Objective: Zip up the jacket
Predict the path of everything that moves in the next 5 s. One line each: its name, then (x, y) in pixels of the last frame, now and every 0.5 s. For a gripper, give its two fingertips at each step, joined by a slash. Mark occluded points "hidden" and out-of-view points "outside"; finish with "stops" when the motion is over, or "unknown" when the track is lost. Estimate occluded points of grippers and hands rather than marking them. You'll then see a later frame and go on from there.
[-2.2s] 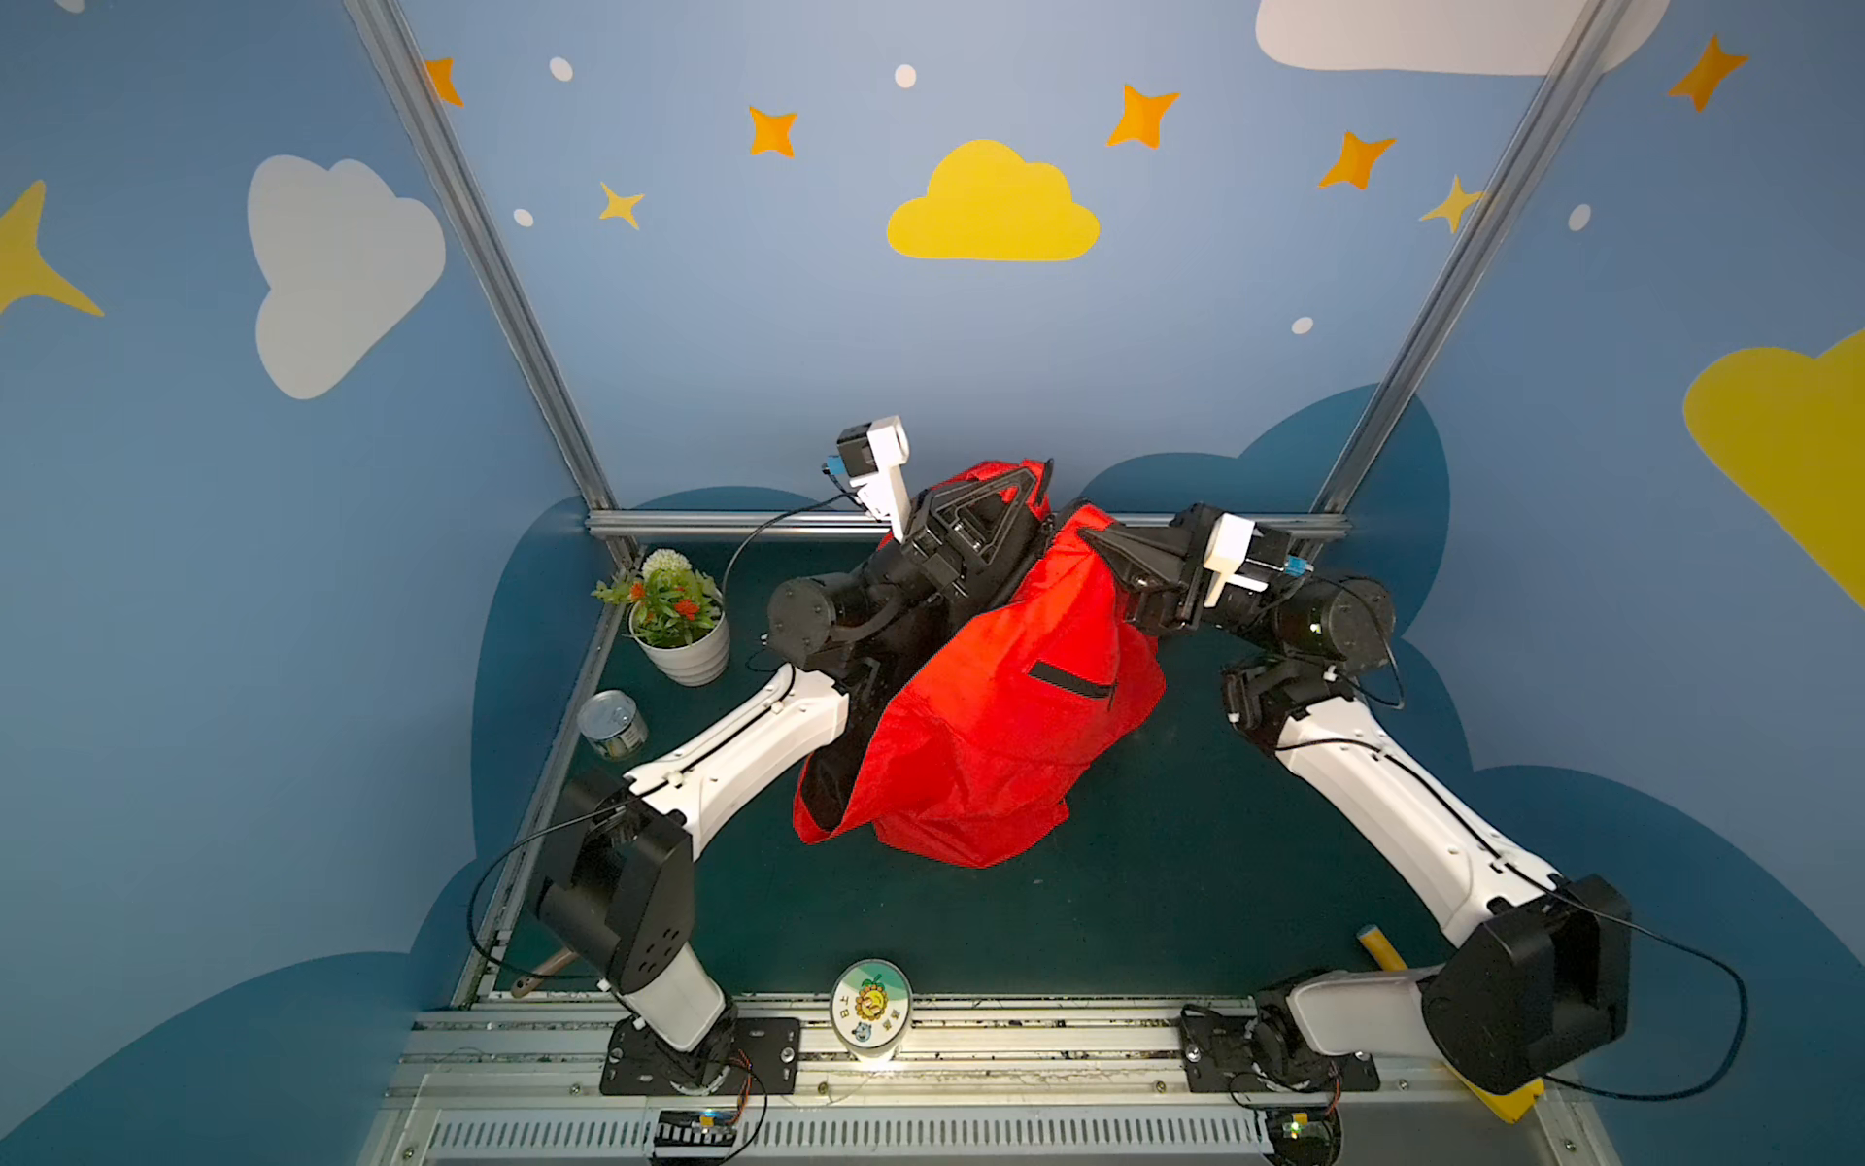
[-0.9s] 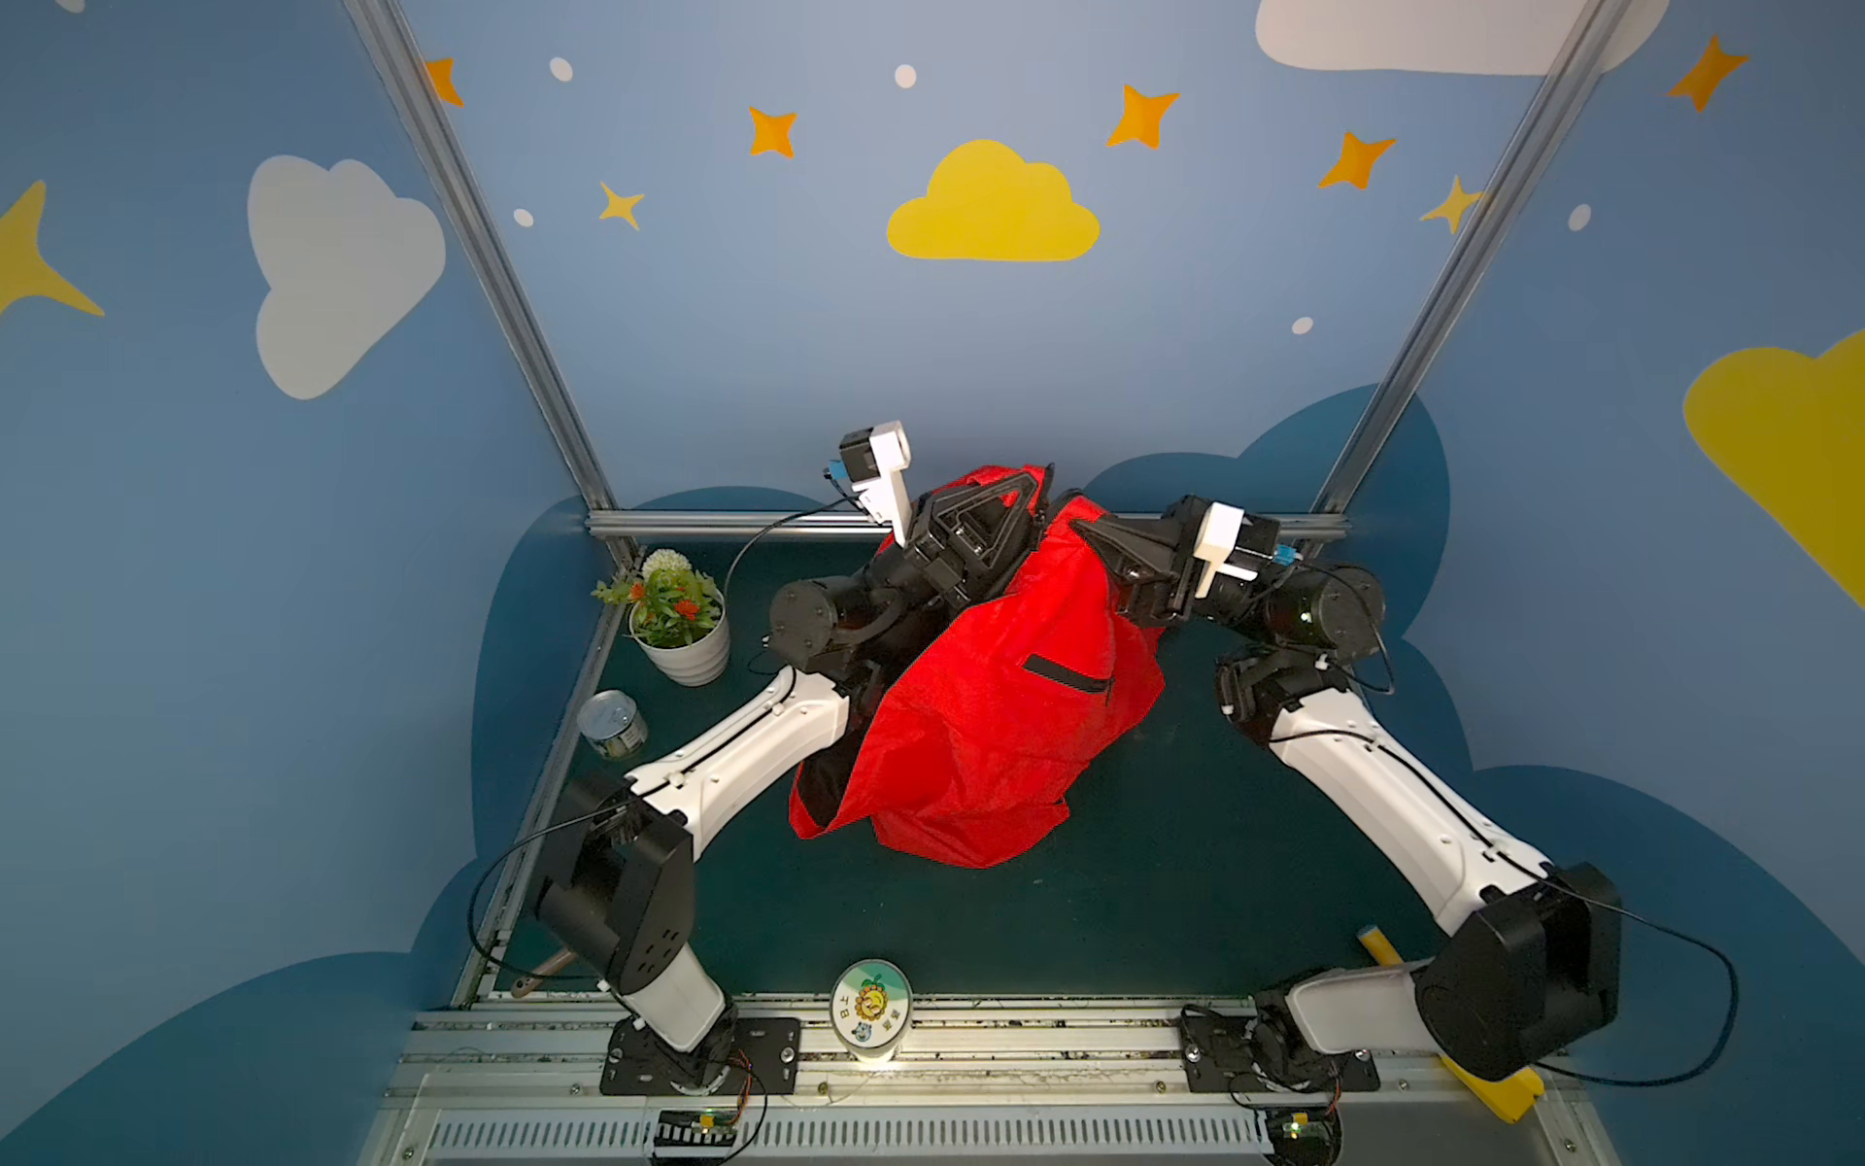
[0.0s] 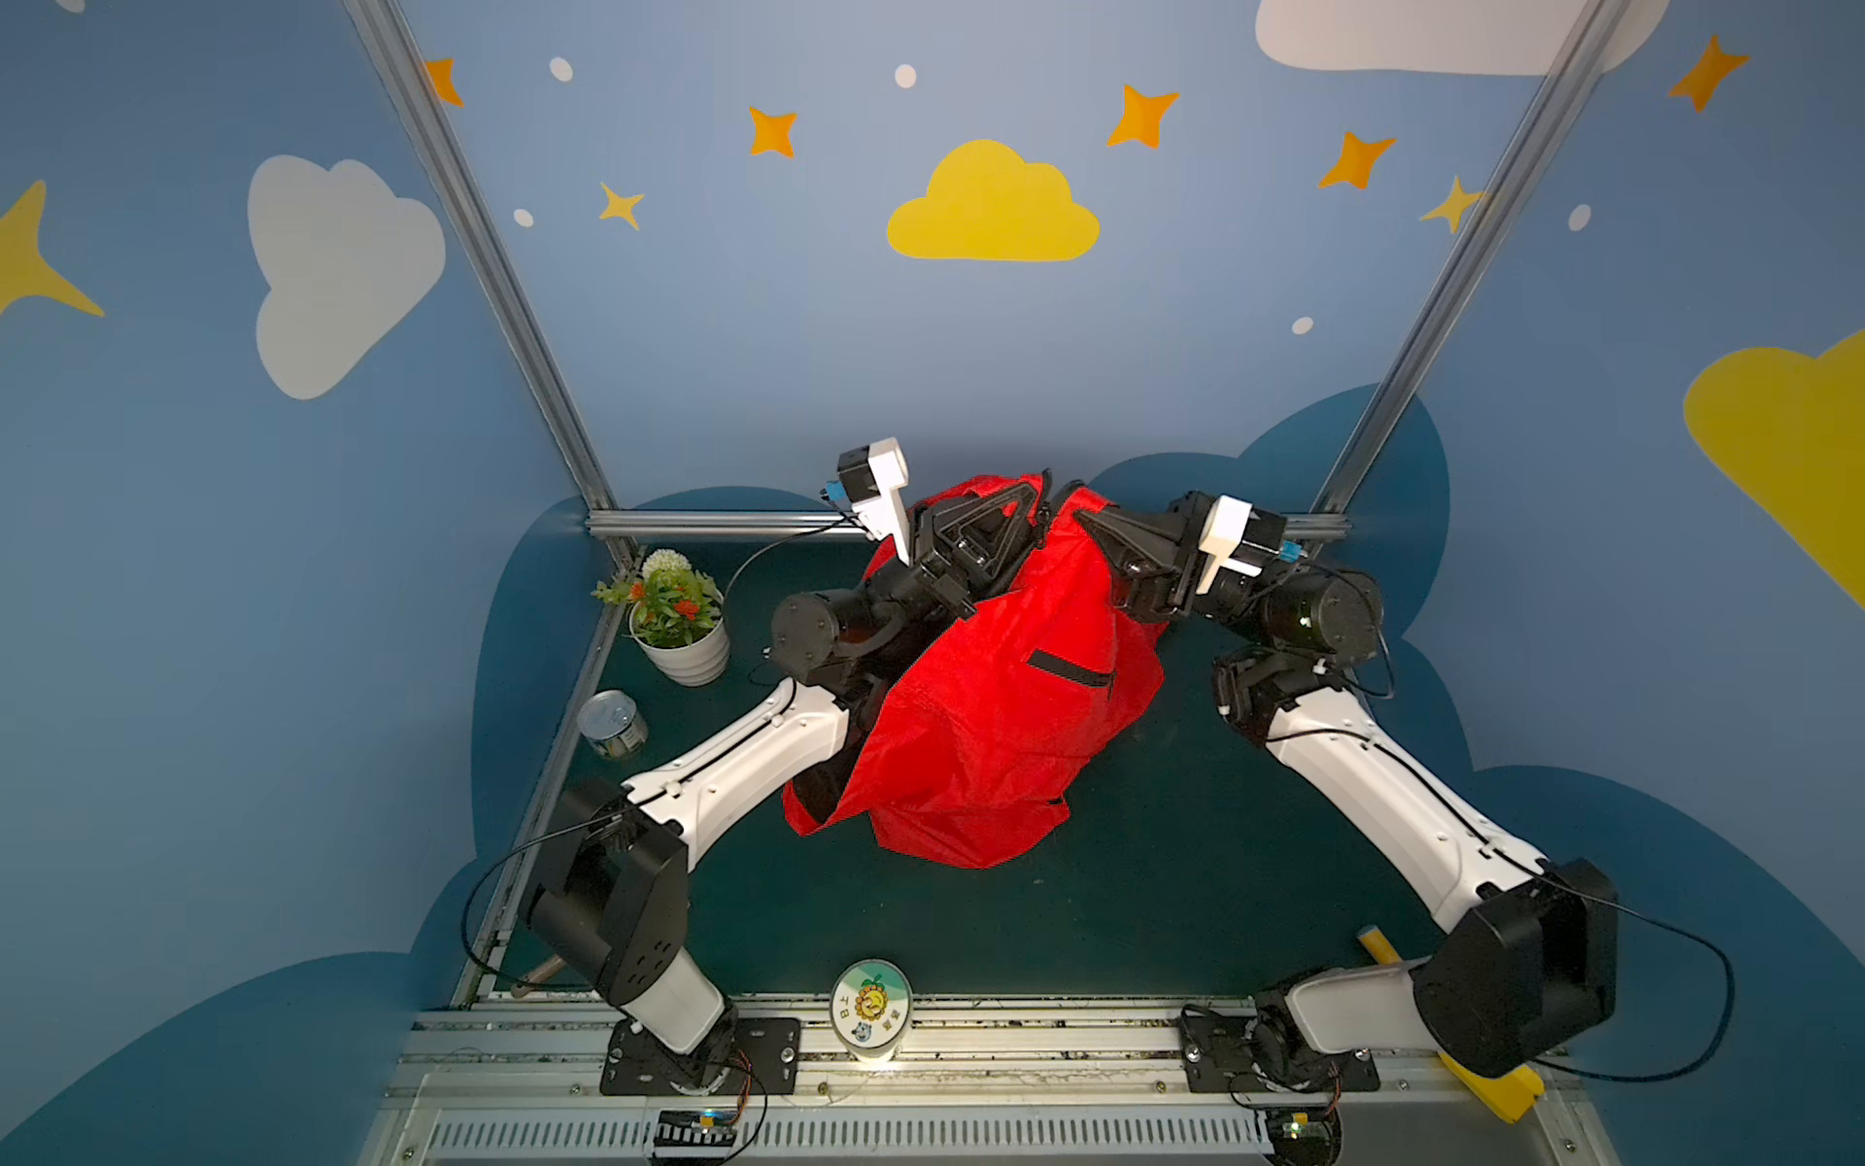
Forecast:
red jacket: (982, 685) (982, 685) (983, 686) (985, 688) (985, 688) (986, 689) (987, 690) (988, 693) (988, 694) (993, 661) (1008, 614)
left gripper: (1029, 484)/(1035, 493) (1029, 490)/(1037, 498) (1033, 497)/(1042, 503) (1035, 498)/(1043, 504) (1033, 500)/(1042, 506) (1031, 503)/(1040, 509) (1029, 506)/(1038, 512) (1020, 505)/(1029, 511) (1017, 499)/(1026, 505) (1022, 422)/(1031, 431) (1030, 428)/(1038, 437)
right gripper: (1075, 510)/(1072, 519) (1075, 507)/(1072, 516) (1077, 504)/(1074, 513) (1078, 506)/(1075, 515) (1078, 509)/(1075, 517) (1079, 510)/(1076, 519) (1081, 510)/(1078, 519) (1079, 512)/(1076, 521) (1073, 505)/(1067, 514) (1064, 423)/(1058, 431) (1071, 426)/(1068, 435)

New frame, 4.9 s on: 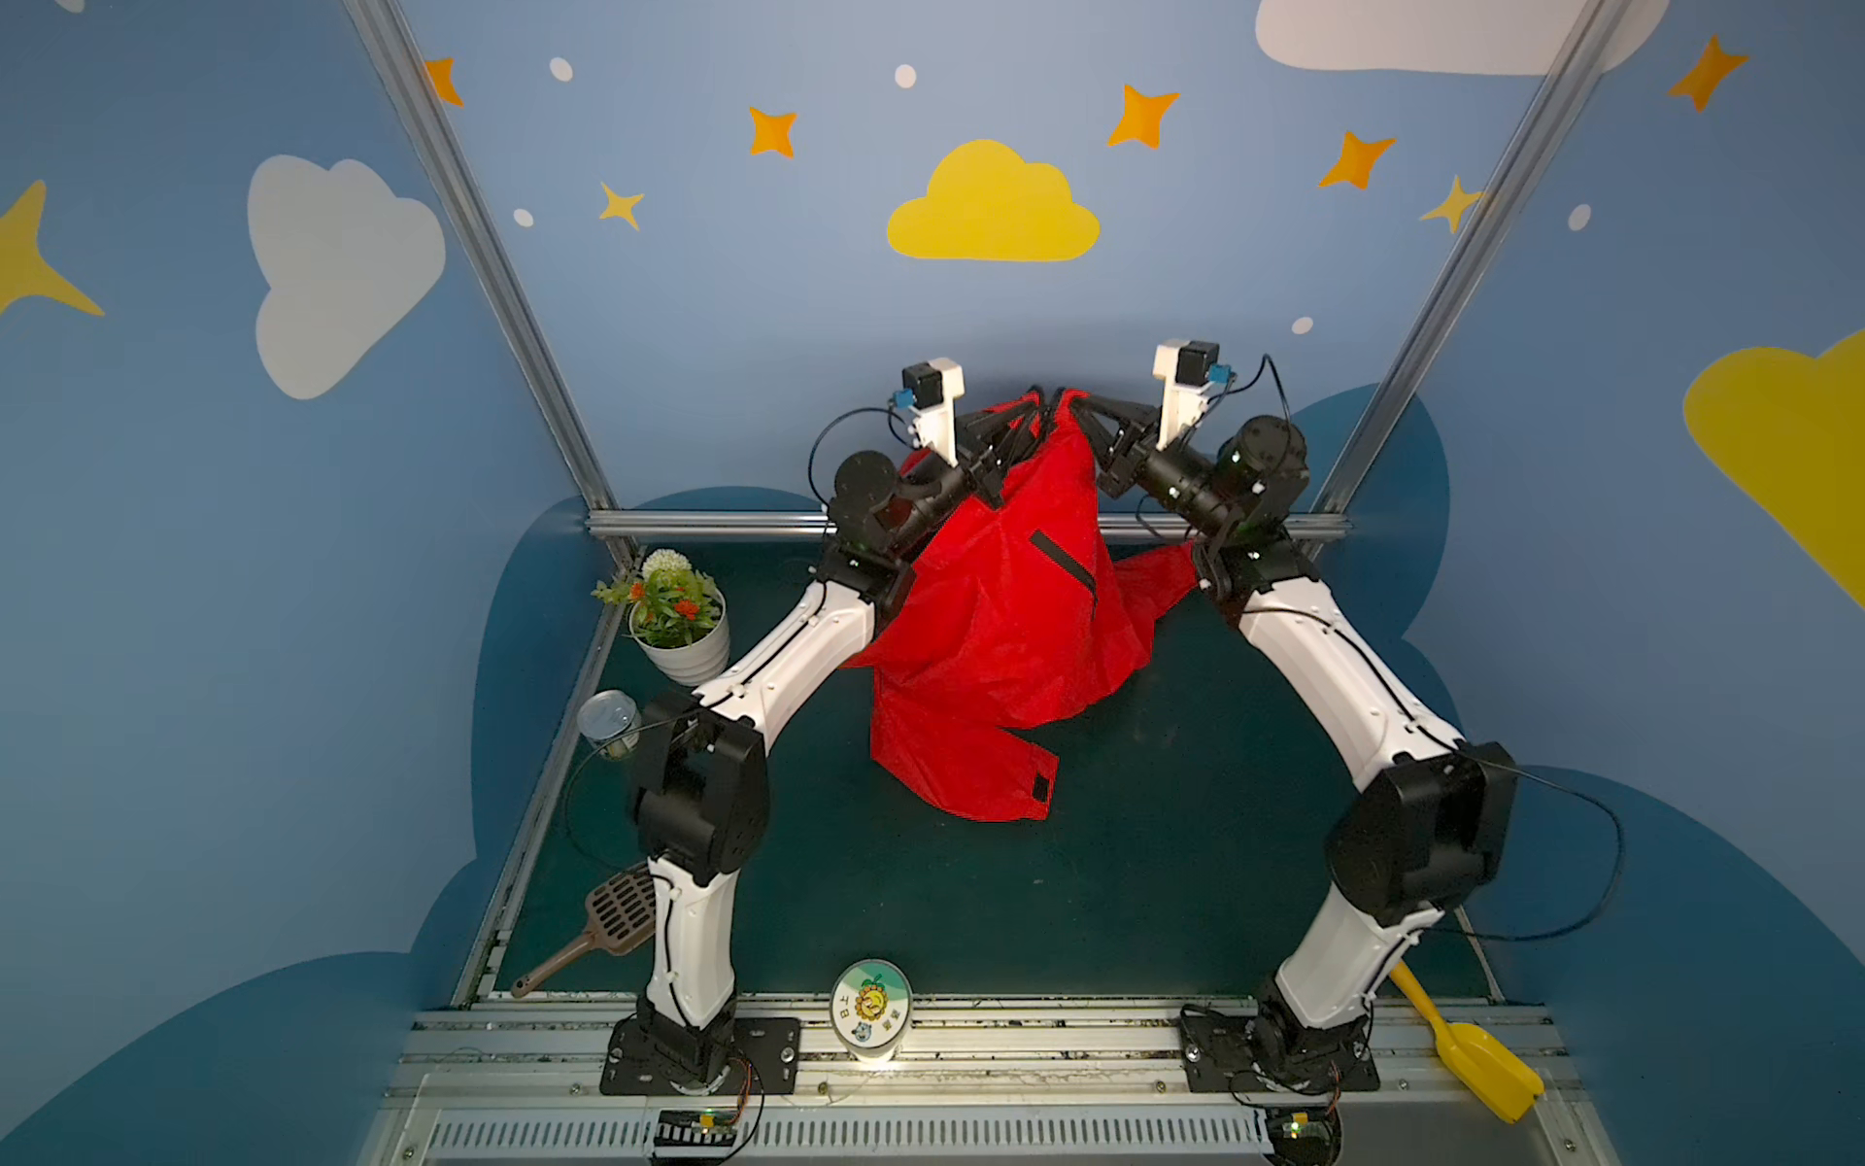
red jacket: (1008, 606) (1008, 662) (1008, 662) (1009, 662) (1011, 663) (1012, 672) stops
left gripper: (1029, 402)/(1037, 411) (1035, 595)/(1040, 603) (1032, 641)/(1037, 650) (1020, 667)/(1026, 676) (1006, 707)/(1011, 715) (982, 739)/(985, 747) (970, 760)/(973, 768) (963, 766)/(963, 775) (964, 762)/(964, 771) (979, 743)/(979, 752) (988, 729)/(988, 737)
right gripper: (1072, 399)/(1069, 408) (1064, 598)/(1061, 606) (1064, 647)/(1061, 656) (1051, 675)/(1048, 684) (1042, 710)/(1039, 719) (1022, 732)/(1019, 740) (1006, 746)/(1003, 755) (975, 796)/(967, 812) (979, 786)/(970, 804) (984, 771)/(972, 790) (981, 759)/(969, 775)

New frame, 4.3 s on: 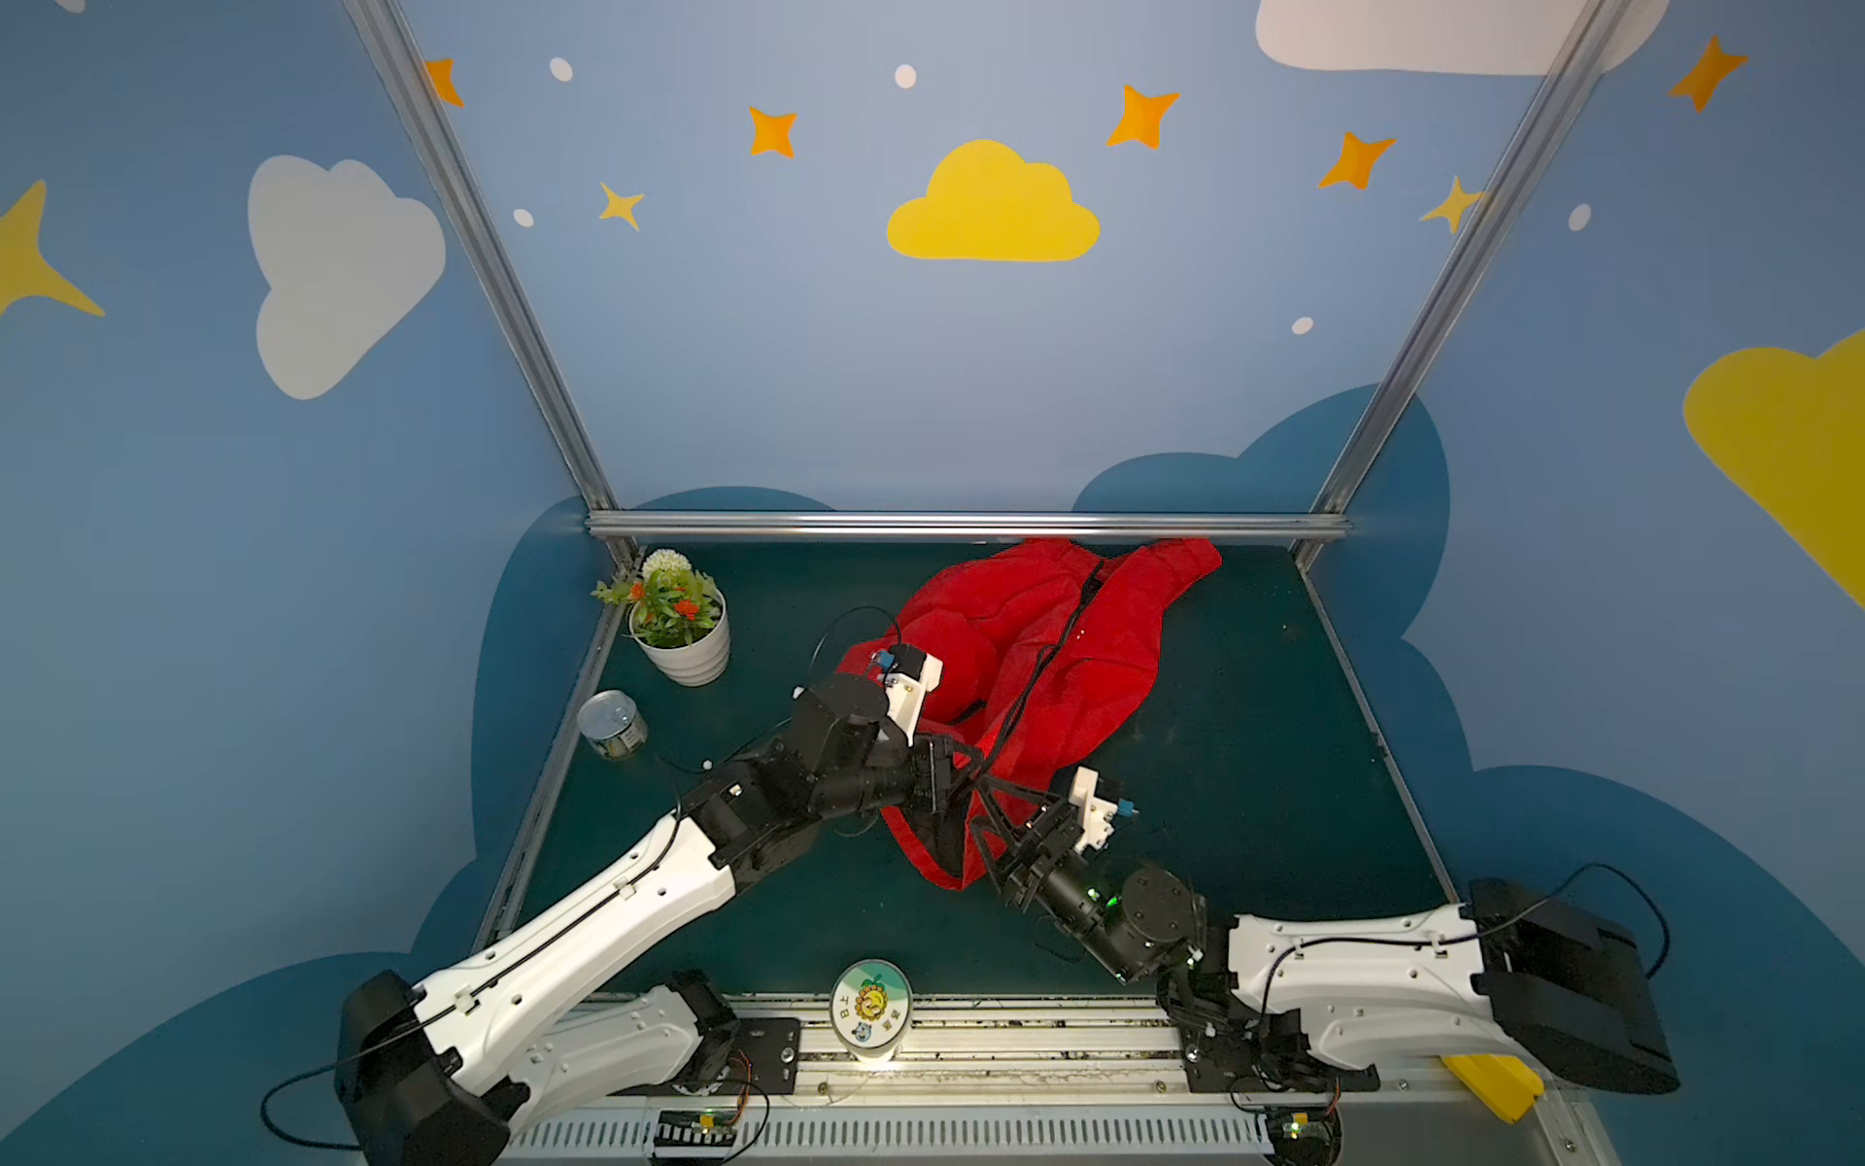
left gripper: (976, 749)/(976, 758) (984, 735)/(984, 743) (993, 720)/(993, 729) (999, 709)/(999, 718) (996, 712)/(996, 721) (994, 716)/(994, 724) (992, 721)/(992, 729) (987, 725)/(987, 733) (983, 729)/(983, 738) stops
right gripper: (985, 775)/(973, 796) (982, 764)/(970, 781) (979, 752)/(967, 767) (976, 746)/(964, 757) (979, 753)/(965, 764) (996, 744)/(983, 754) stops

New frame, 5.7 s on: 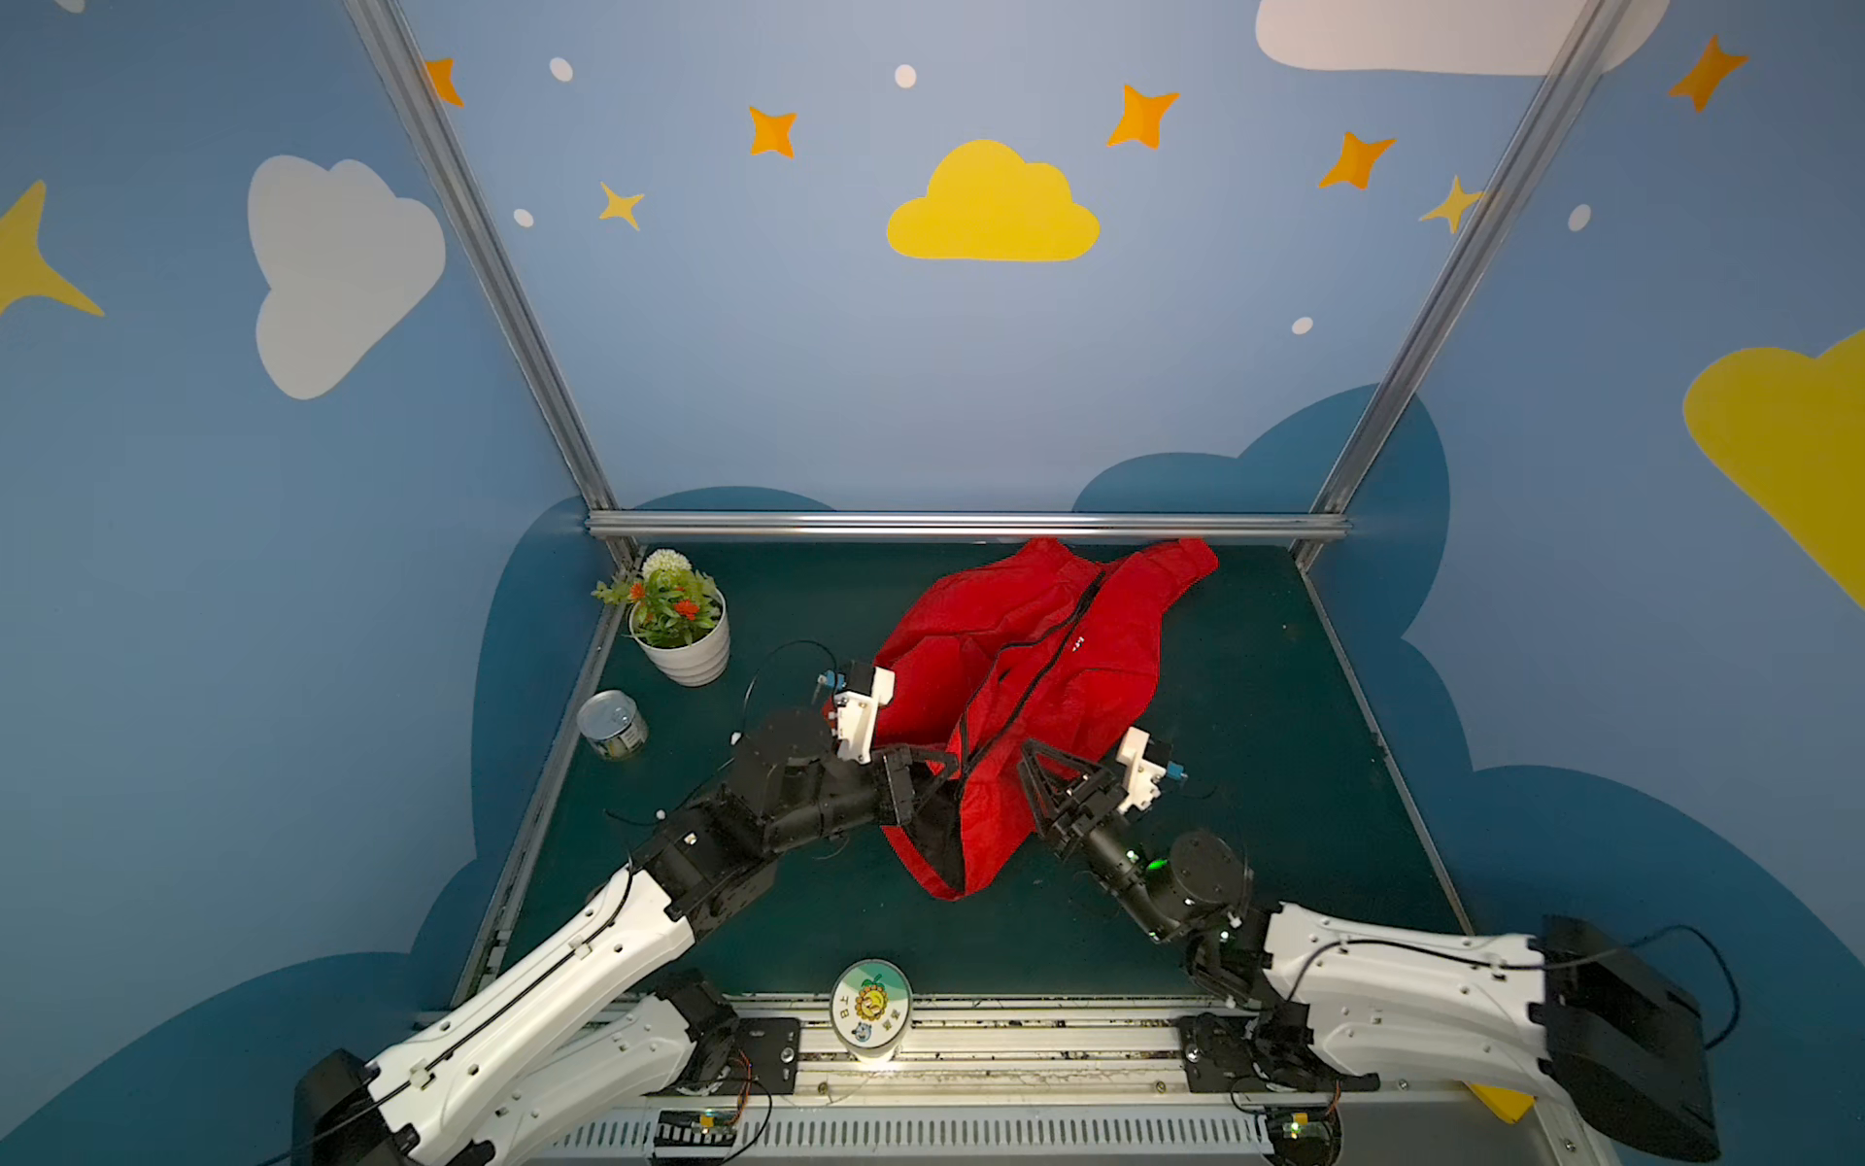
right gripper: (1032, 740)/(1017, 758) (1032, 767)/(1023, 787) (977, 783)/(912, 814) (967, 777)/(910, 805) (956, 770)/(916, 794) (958, 770)/(934, 787) (966, 770)/(952, 782) stops

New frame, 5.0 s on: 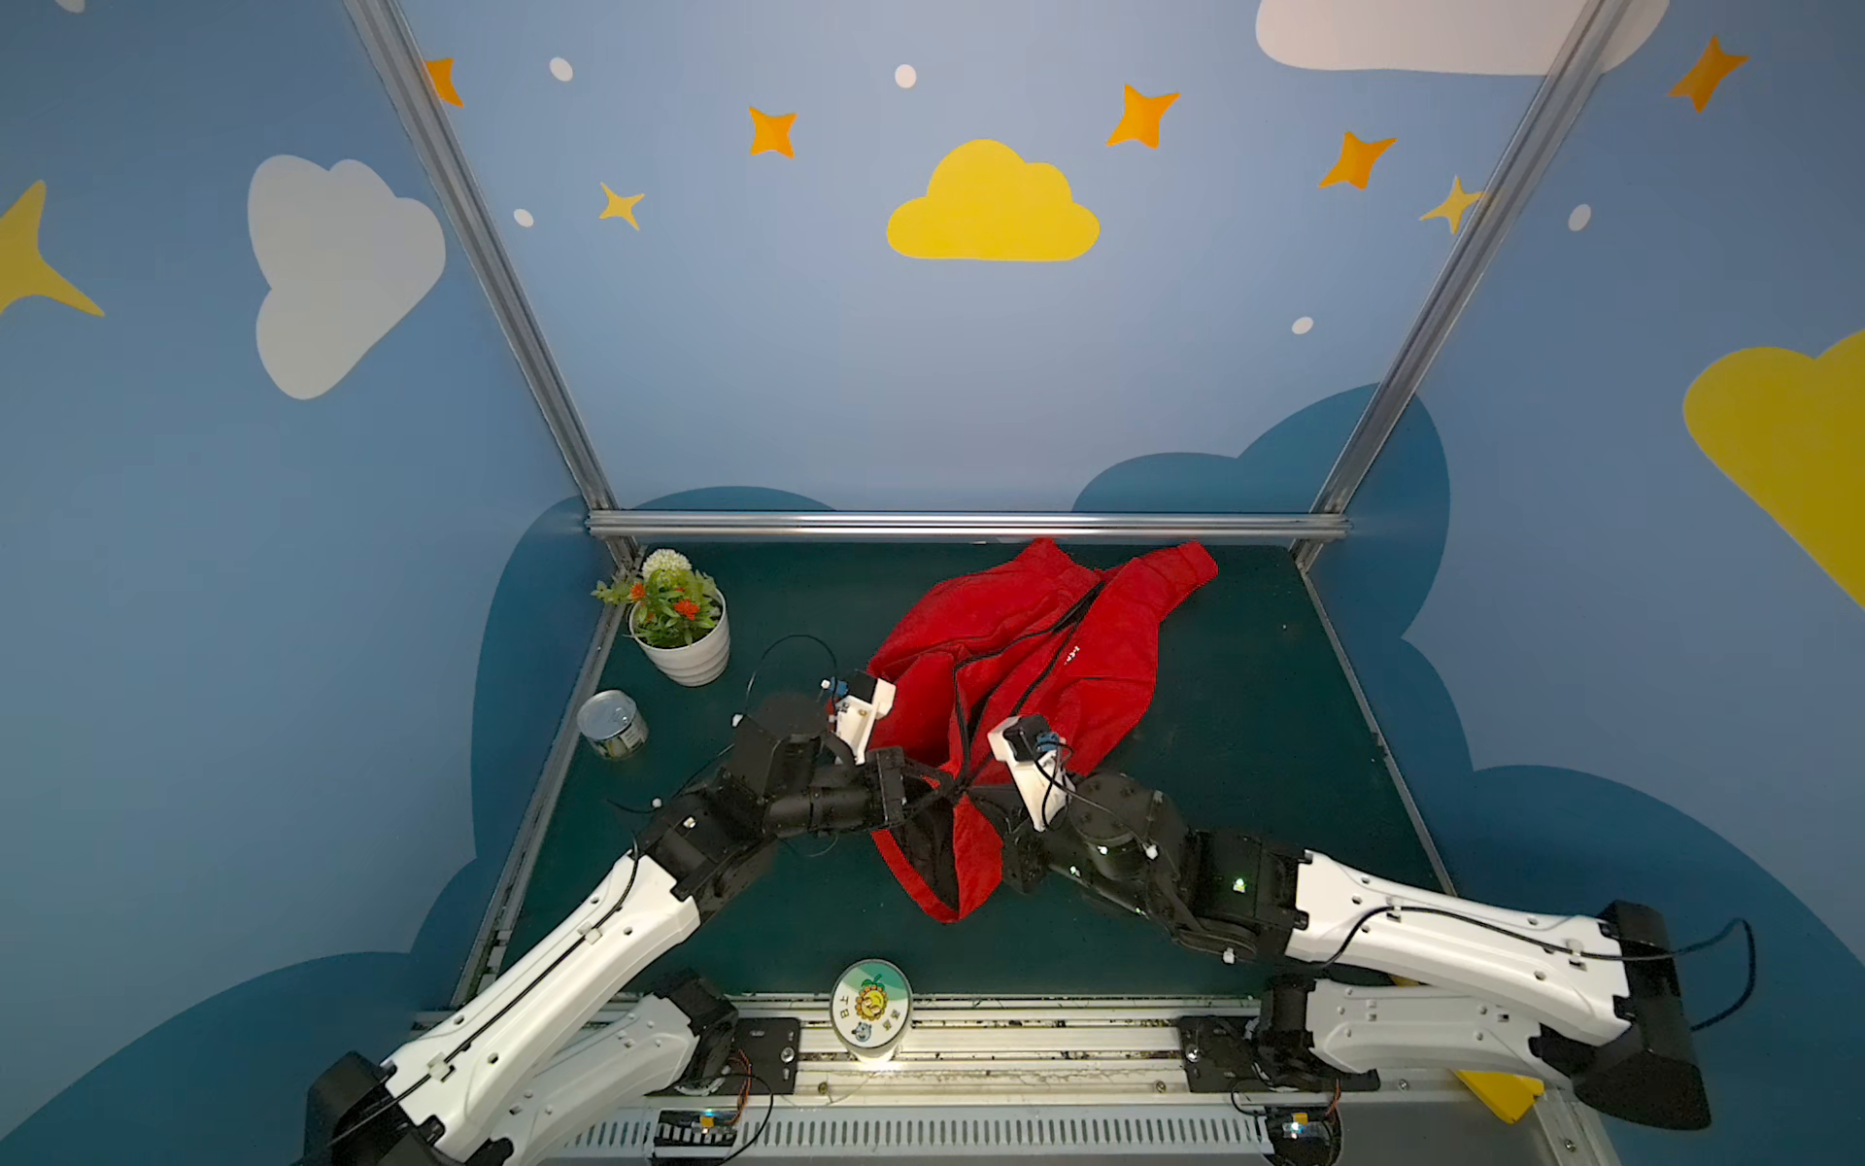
red jacket: (1014, 694) (1017, 694) (1012, 699) (1002, 707) (982, 714) (1002, 705) (1040, 737) (1057, 752) stops
left gripper: (953, 775)/(953, 784) (941, 787)/(941, 796) (919, 789)/(919, 798) (880, 772)/(880, 781) (819, 700)/(819, 708) (781, 653)/(781, 662) (801, 749)/(801, 758) (817, 785)/(817, 799) (819, 765)/(816, 803) (806, 765)/(803, 803) (798, 746)/(796, 780)
right gripper: (970, 781)/(965, 790) (968, 772)/(962, 781) (997, 738)/(991, 747) (1060, 677)/(1055, 686) (1131, 595)/(1128, 603) (1206, 618)/(1203, 627) (1250, 758)/(1247, 767) (1268, 807)/(1264, 819) (1289, 778)/(1281, 808) (1269, 721)/(1253, 763) (1223, 724)/(1212, 759)

